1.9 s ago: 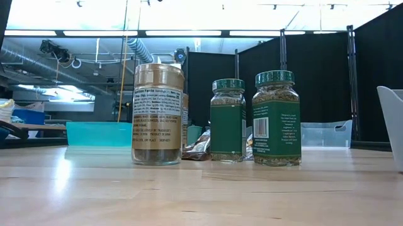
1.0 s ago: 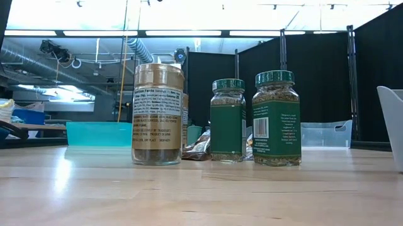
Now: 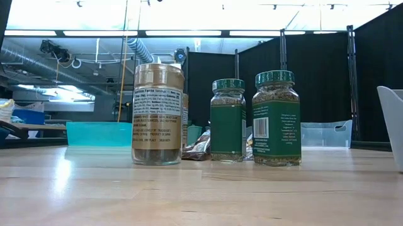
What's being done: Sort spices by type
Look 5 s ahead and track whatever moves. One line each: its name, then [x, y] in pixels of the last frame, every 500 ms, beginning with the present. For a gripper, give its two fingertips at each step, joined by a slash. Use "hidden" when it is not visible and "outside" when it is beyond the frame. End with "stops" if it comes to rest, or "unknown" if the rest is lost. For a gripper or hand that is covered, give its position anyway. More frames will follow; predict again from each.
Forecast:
green-labelled herb jar: [276, 119] [276, 119] [276, 119] [276, 119] [276, 119] [276, 119] [276, 119] [274, 120] [269, 73] [246, 81] [234, 93]
robot's left gripper: [162, 1]/outside [158, 0]/outside outside outside [144, 4]/outside [145, 25]/[149, 13] [146, 26]/[150, 15] [146, 26]/[150, 15] [146, 25]/[149, 14] [144, 21]/[147, 10] [144, 22]/[147, 11]
robot's right gripper: outside outside/[388, 9] [290, 45]/[286, 53] [268, 50]/[262, 64] [261, 65]/[257, 82] [258, 75]/[253, 92] [255, 88]/[252, 101] [254, 97]/[256, 106] [253, 42]/[257, 58] [242, 62]/[249, 69] [222, 92]/[230, 96]

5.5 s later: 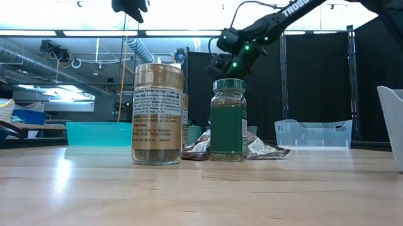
green-labelled herb jar: [227, 102] [227, 105] [227, 105] [231, 108] [235, 117] [236, 121] [237, 123] [235, 126] stops
robot's right gripper: [211, 104]/[218, 106] [212, 108]/[220, 110] [211, 108]/[220, 110] [214, 103]/[222, 105] [230, 119]/[239, 120] [241, 124]/[251, 124] [244, 129]/[253, 128] [249, 143]/[257, 139] [241, 132]/[249, 130] [240, 138]/[248, 136] [247, 141]/[252, 139]

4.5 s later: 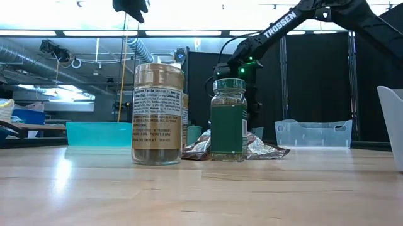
white plastic bin: [396, 127] [394, 127] [389, 130] stops
robot's right gripper: [240, 138]/[248, 136] [247, 141]/[252, 139] [245, 135]/[246, 134] [241, 136]/[249, 133] [246, 143]/[253, 139] [246, 145]/[251, 143] [250, 144]/[254, 142] [242, 131]/[242, 130] [243, 135]/[249, 132] [242, 144]/[248, 142] [249, 148]/[253, 146]

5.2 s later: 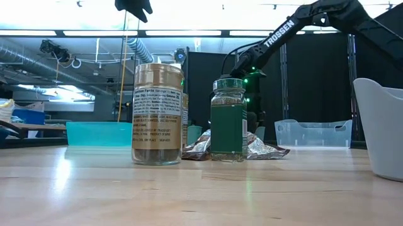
green-labelled herb jar: [236, 128] [236, 124] [236, 121] [240, 102] [256, 113] [272, 127] [272, 129] [267, 129] stops
robot's left gripper: [148, 22]/[152, 14] [147, 22]/[152, 14] [148, 22]/[152, 14] [148, 22]/[152, 14] [149, 21]/[152, 12] [149, 21]/[152, 12] [149, 21]/[152, 12] [149, 21]/[153, 12] [149, 21]/[152, 11] [152, 24]/[155, 14] [150, 31]/[154, 22]
robot's right gripper: [250, 148]/[254, 146] [244, 138]/[249, 137] [251, 121]/[253, 119] [253, 99]/[247, 95] [271, 110]/[257, 107] [289, 118]/[274, 117] [291, 121]/[268, 117] [265, 114]/[254, 107] [254, 78]/[256, 81] [276, 87]/[275, 91] [266, 107]/[263, 108]

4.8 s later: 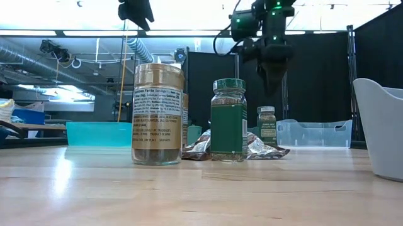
green-labelled herb jar: [267, 129] [267, 129] [268, 129] [251, 107] [232, 107] [229, 115] [229, 121] [229, 124] [229, 124] hidden hidden
robot's right gripper: [271, 99]/[268, 101] [265, 116]/[262, 116] [267, 120]/[265, 120] [252, 99]/[253, 100] [229, 95]/[233, 95] [229, 107]/[233, 107] [227, 116]/[231, 115] [227, 120]/[231, 119] [226, 120]/[232, 119] [221, 86]/[226, 85] [241, 34]/[242, 38]

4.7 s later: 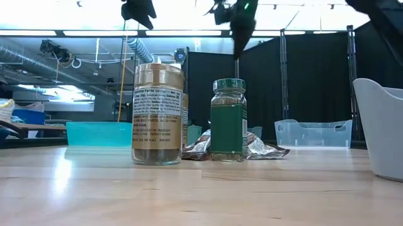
brown-labelled dark seasoning jar: [177, 123] [177, 123] [177, 123] [177, 123] [177, 123] [177, 123] [177, 123] [177, 123] [180, 115] [195, 78] [210, 33]
robot's left gripper: [153, 29]/[156, 18] [160, 53]/[157, 42] [175, 66]/[169, 57] [183, 74]/[179, 68] [182, 89]/[179, 83] [181, 90]/[178, 84] [178, 94]/[173, 90] [179, 109]/[174, 108] [179, 108]/[176, 107] [195, 70]/[195, 66] [208, 22]/[210, 11]
robot's right gripper: [234, 65]/[234, 66] [248, 14]/[250, 21] outside/[258, 5] outside/[258, 5] outside/[258, 5] outside/[259, 5] outside/[259, 5] outside/[259, 5] outside/[258, 5] stops

